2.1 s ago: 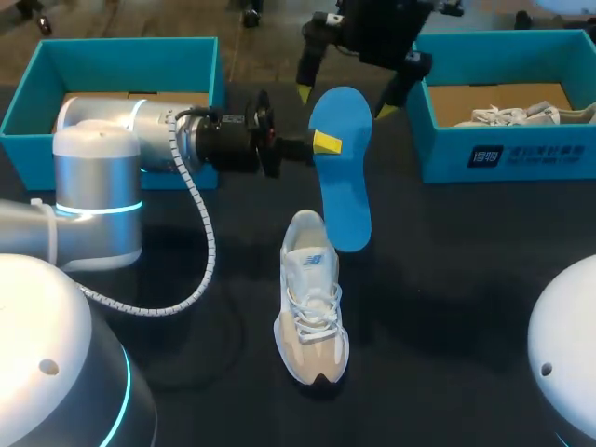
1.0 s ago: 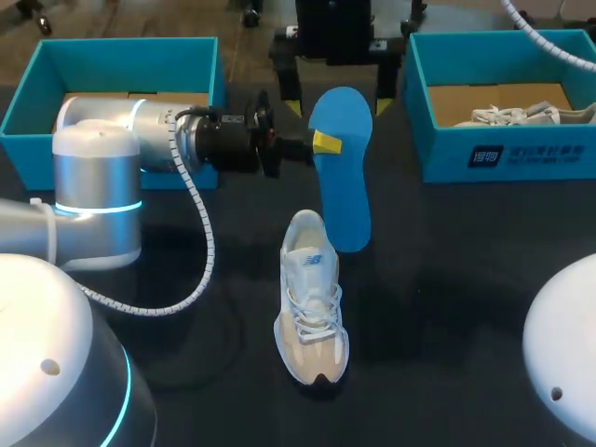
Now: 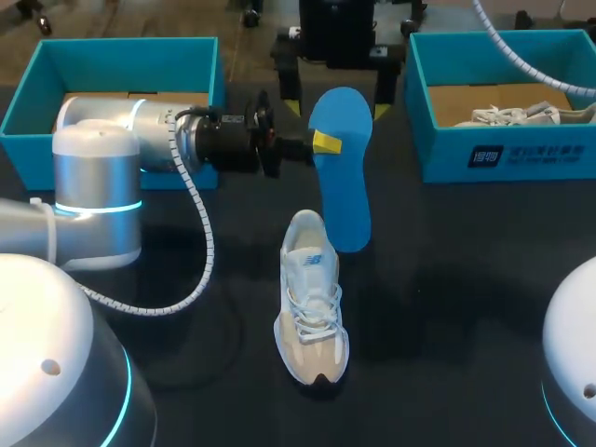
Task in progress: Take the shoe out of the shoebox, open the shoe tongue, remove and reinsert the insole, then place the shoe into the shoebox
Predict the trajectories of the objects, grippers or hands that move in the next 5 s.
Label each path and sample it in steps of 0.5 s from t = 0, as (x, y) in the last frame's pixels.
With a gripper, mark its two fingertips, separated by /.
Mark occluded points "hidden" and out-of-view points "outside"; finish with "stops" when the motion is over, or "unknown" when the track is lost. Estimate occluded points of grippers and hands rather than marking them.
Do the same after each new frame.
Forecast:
robot's right gripper: (303, 113)/(371, 116) (296, 106)/(364, 110) (319, 98)/(388, 106) (351, 92)/(415, 103) (376, 97)/(433, 115) (396, 101)/(442, 126) (411, 103)/(438, 134) (432, 125)/(445, 156) (458, 145)/(460, 178) (459, 138)/(456, 170) (464, 134)/(455, 168)

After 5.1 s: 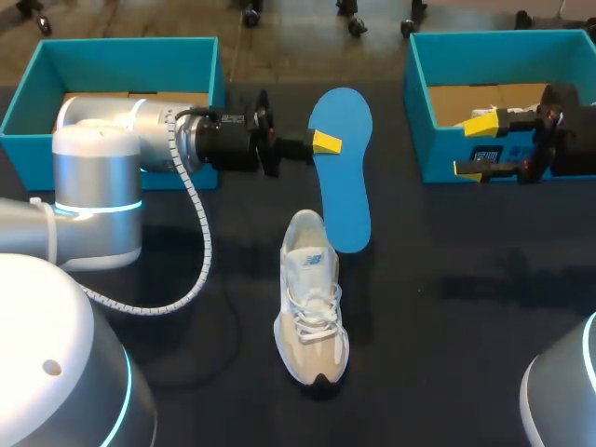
blue and black insole: (342, 165) (336, 149) (327, 131) (317, 117) (309, 118) (308, 134) (305, 149) (302, 165) (304, 159) stops
robot's left gripper: (340, 150)/(340, 147) (334, 149)/(334, 148) (328, 136)/(327, 137) (318, 134)/(317, 137) (307, 132)/(307, 136) (307, 137)/(307, 141) (303, 140)/(303, 143) (301, 156)/(302, 159) (302, 155)/(303, 157) stops

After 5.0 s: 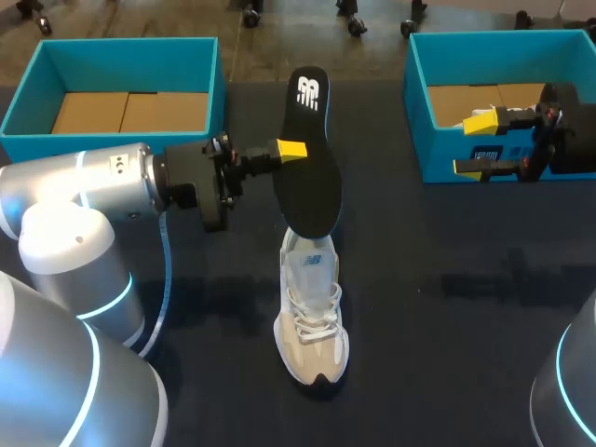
robot's left gripper: (306, 152)/(306, 154) (306, 151)/(306, 153) (306, 151)/(306, 153) (305, 151)/(306, 153) (306, 151)/(306, 153) (306, 151)/(306, 153) (306, 152)/(306, 153) (306, 152)/(306, 153) (306, 152)/(306, 153) (303, 146)/(304, 158) (282, 131)/(279, 169)
robot's right gripper: (463, 132)/(455, 166) (426, 119)/(423, 154) (358, 129)/(363, 164) (336, 142)/(344, 177) (330, 149)/(338, 183) (299, 157)/(308, 186) (297, 176)/(302, 193) (304, 179)/(308, 193) (306, 179)/(308, 187) (305, 180)/(306, 181) (313, 177)/(314, 178)

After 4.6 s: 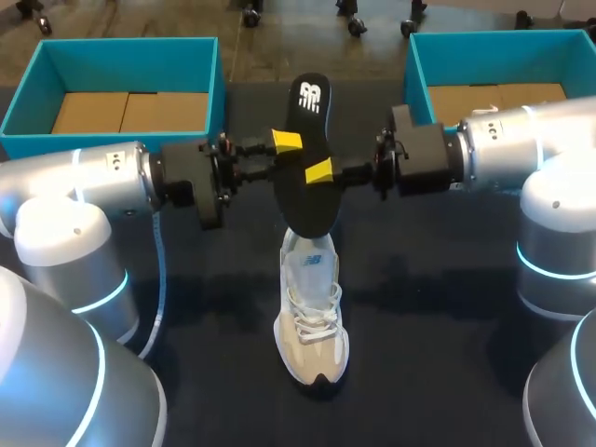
blue and black insole: (307, 160) (316, 156) (312, 152) (310, 148) (312, 144) (314, 141) (312, 143) (314, 149) (306, 153) (304, 160) (301, 168)
robot's left gripper: (300, 143)/(301, 159) (276, 131)/(272, 171) (256, 138)/(253, 191) (257, 142)/(252, 198) (251, 152)/(246, 208) (239, 182)/(236, 237) (241, 184)/(238, 239) (238, 203)/(232, 255) (242, 222)/(236, 269) (247, 236)/(245, 279) (256, 239)/(254, 283)
robot's right gripper: (306, 180)/(307, 181) (314, 178)/(315, 180) (314, 184)/(315, 185) (311, 178)/(311, 178) (316, 176)/(317, 176) (318, 178)/(319, 178) (316, 179)/(316, 178) (318, 183)/(318, 183) (311, 187)/(311, 186) (309, 188)/(309, 188) (303, 200)/(303, 199)

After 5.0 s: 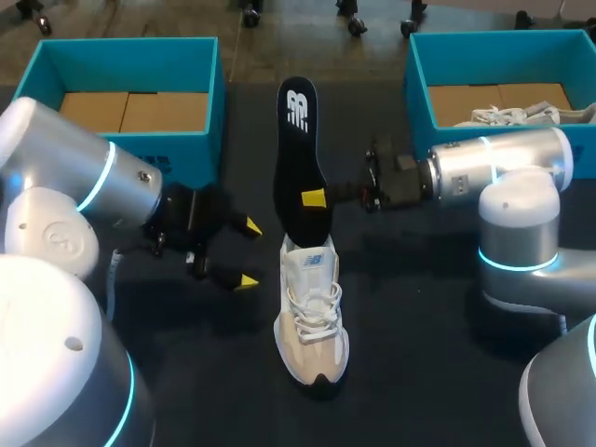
blue and black insole: (301, 168) (301, 174) (302, 179) (303, 185) (304, 199) (306, 214) (306, 223) (306, 220) (307, 220) (307, 226) (309, 238)
robot's left gripper: (256, 239)/(254, 283) (266, 230)/(262, 273) (271, 227)/(269, 270) (276, 228)/(274, 270) stops
robot's right gripper: (303, 200)/(303, 199) (299, 201)/(299, 201) (302, 209)/(302, 208) (303, 216)/(303, 215) (305, 227)/(305, 226) (306, 242)/(306, 241) (305, 253)/(305, 253) (301, 250)/(301, 245) (300, 239)/(301, 234) (303, 242)/(303, 241) (298, 259)/(299, 259)

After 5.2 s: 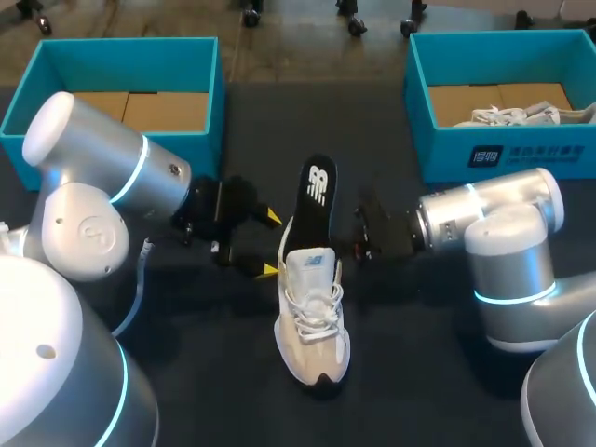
blue and black insole: (310, 242) (311, 242) (309, 248) (309, 259) (310, 258) (309, 261) (307, 275) (308, 279) (310, 281) (311, 288) (311, 295)
robot's right gripper: (298, 261)/(299, 259) (297, 239)/(298, 234) (294, 242)/(294, 242) (293, 256)/(293, 255) (297, 244)/(297, 241) (301, 246)/(301, 246) (296, 268)/(296, 268) (292, 257)/(294, 256) (298, 248)/(300, 248) (301, 265)/(301, 265) (297, 269)/(298, 269)

